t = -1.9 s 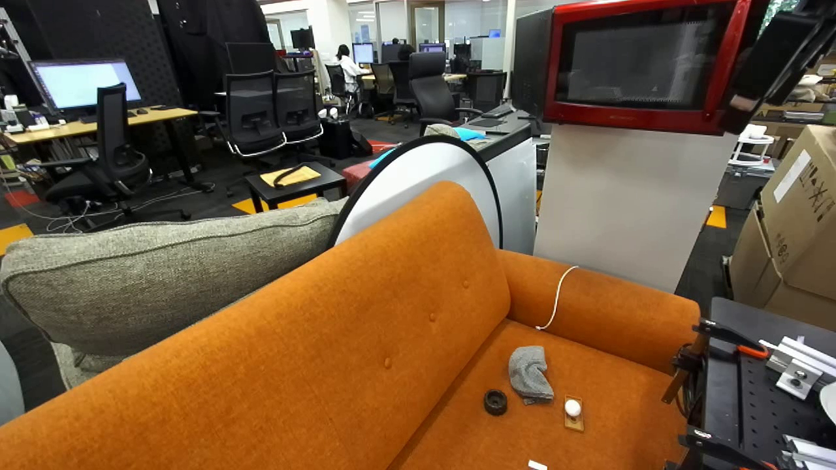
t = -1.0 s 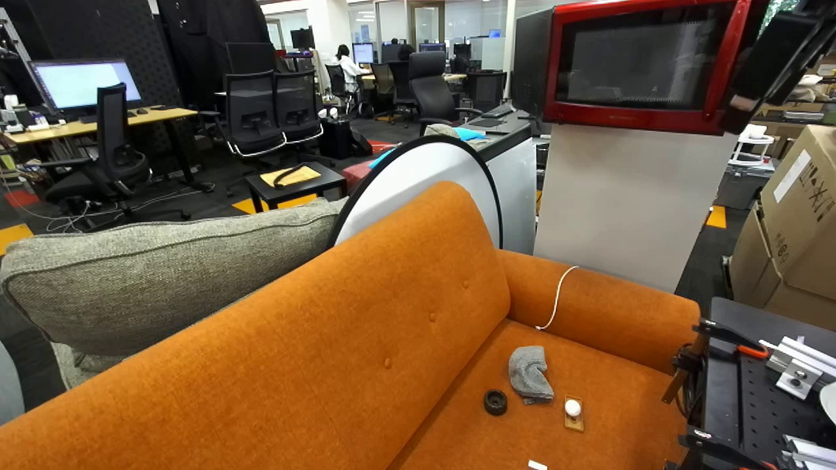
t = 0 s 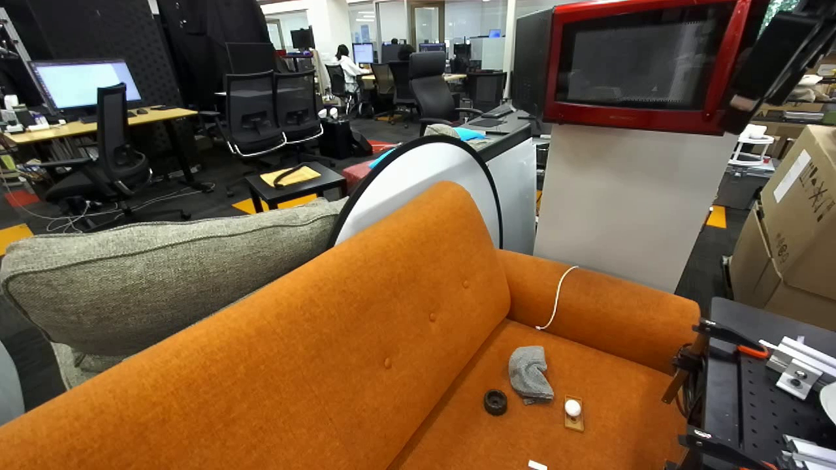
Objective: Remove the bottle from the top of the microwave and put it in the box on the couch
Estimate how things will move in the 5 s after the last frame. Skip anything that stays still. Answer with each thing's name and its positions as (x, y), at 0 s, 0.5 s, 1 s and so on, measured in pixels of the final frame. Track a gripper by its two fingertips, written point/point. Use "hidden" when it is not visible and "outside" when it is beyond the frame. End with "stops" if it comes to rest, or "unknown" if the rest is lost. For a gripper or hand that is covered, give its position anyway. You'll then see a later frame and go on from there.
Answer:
black robot gripper: (730, 129)/(739, 110) (730, 129)/(739, 110) (730, 129)/(739, 110) (730, 129)/(739, 110) (730, 129)/(739, 110) (730, 129)/(738, 109) (709, 97)/(718, 78) (688, 55)/(697, 39) (678, 23)/(683, 10) (681, 17)/(686, 7) (687, 4)/(692, 0)

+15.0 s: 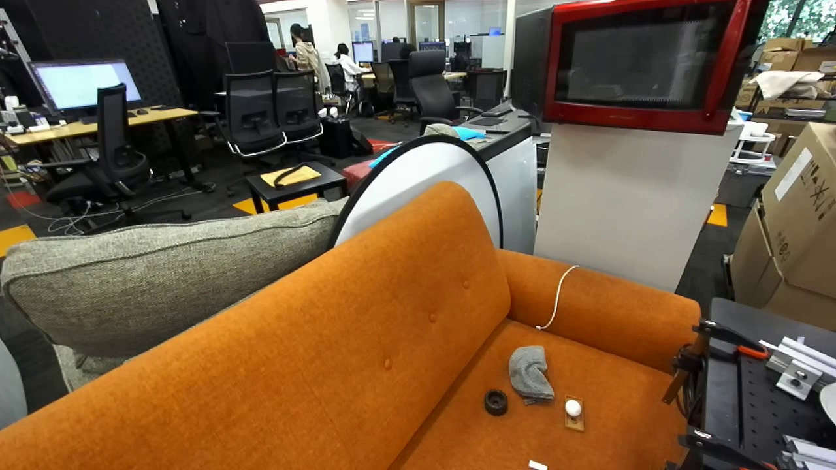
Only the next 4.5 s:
red bottle with white cap and label: hidden hidden (639, 5) (624, 15) (583, 55) (581, 99) (575, 119) (556, 202) (547, 279) (544, 284)
black robot gripper: outside outside outside outside (555, 58)/(583, 45) (551, 103)/(581, 89) (544, 124)/(574, 108) (519, 210)/(551, 192) (505, 290)/(539, 268) (503, 296)/(537, 273)

